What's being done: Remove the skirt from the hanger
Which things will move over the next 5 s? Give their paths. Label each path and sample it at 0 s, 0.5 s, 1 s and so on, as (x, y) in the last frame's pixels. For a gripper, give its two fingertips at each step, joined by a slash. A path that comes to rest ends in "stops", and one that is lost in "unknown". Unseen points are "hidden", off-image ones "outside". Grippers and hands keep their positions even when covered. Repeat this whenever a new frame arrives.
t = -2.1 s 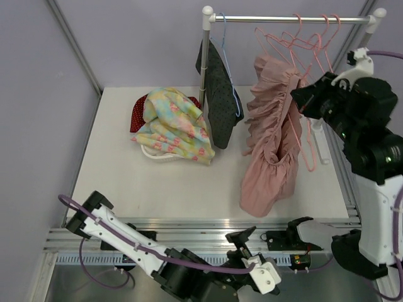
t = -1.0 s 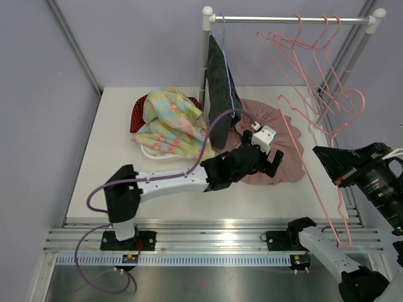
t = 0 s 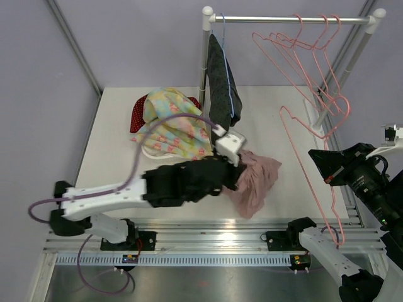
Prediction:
pink ruffled skirt: (251, 181) (178, 134) (174, 79) (177, 111) (178, 113) (176, 115) (176, 115) (176, 115) (176, 115) (178, 115) (180, 115)
pink wire hanger: (317, 160) (314, 159) (314, 158) (302, 133) (283, 81) (278, 58) (273, 60) (264, 57) (264, 59) (268, 62) (272, 62)
dark grey dotted skirt: (223, 93) (222, 94) (222, 95) (222, 95) (221, 93) (221, 93) (221, 93) (222, 94) (223, 93) (233, 90) (249, 110)
blue wire hanger: (224, 65) (224, 65) (224, 66) (223, 66) (222, 65) (222, 65) (223, 65) (224, 65) (226, 64) (246, 63) (267, 84)
robot's left gripper: (245, 163)/(245, 163) (130, 48)/(130, 48) (163, 93)/(163, 93) (160, 135)/(174, 132) (167, 154)/(188, 154) (137, 173)/(160, 171) (136, 173)/(159, 172) (135, 173)/(158, 172) (134, 173)/(157, 172) (137, 172)/(159, 172) (195, 154)/(213, 165)
robot's right gripper: (312, 149)/(312, 149) (306, 147)/(307, 147) (309, 147)/(309, 147) (298, 131)/(299, 131) (274, 68)/(274, 68) (270, 57)/(270, 57) (281, 55)/(306, 62) (232, 40)/(254, 42) (224, 78)/(226, 78) (234, 73)/(234, 73) (264, 103)/(264, 103)

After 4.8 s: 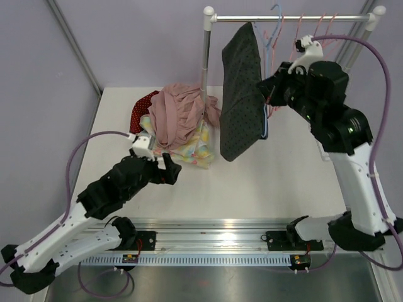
pink wire hanger: (272, 63) (271, 60) (272, 60) (272, 60) (274, 61) (274, 62) (271, 63) (266, 63) (262, 63) (260, 61) (265, 61)
dark grey dotted skirt: (242, 93) (259, 135) (267, 134) (269, 135) (254, 137) (215, 160) (181, 162) (182, 133) (181, 125) stops
blue wire hanger: (265, 70) (269, 104) (283, 110) (289, 117) (290, 123) (299, 121) (303, 119) (300, 124) (273, 93) (246, 55) (246, 56)
robot's left gripper: (160, 162)/(181, 166) (244, 161)/(255, 183) (262, 172)/(278, 195) (275, 168)/(275, 169) (220, 163)/(220, 163) (172, 169)/(172, 169) (143, 84)/(143, 84) (166, 76)/(167, 76) (151, 118)/(174, 115) (126, 158)/(150, 157) (126, 165)/(150, 163)
robot's right gripper: (259, 85)/(259, 85) (264, 117)/(264, 117) (271, 121)/(271, 121) (279, 132)/(279, 132) (282, 139)/(282, 139) (301, 134)/(301, 134) (298, 137)/(298, 137) (294, 141)/(294, 141) (273, 106)/(273, 106) (244, 61)/(244, 61) (239, 75)/(239, 75)

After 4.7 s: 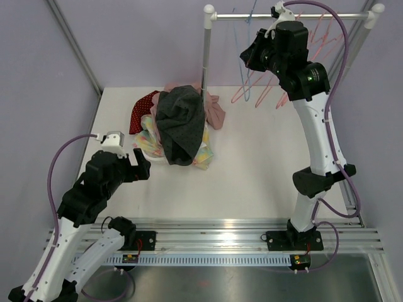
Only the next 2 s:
pink wire hanger: (261, 60) (267, 61) (272, 62) stops
blue wire hanger: (245, 47) (247, 61) (243, 63) stops
robot's right gripper: (243, 56)/(243, 56) (235, 76)/(247, 79) (268, 116)/(292, 120) (289, 167)/(306, 170) (291, 167)/(307, 171)

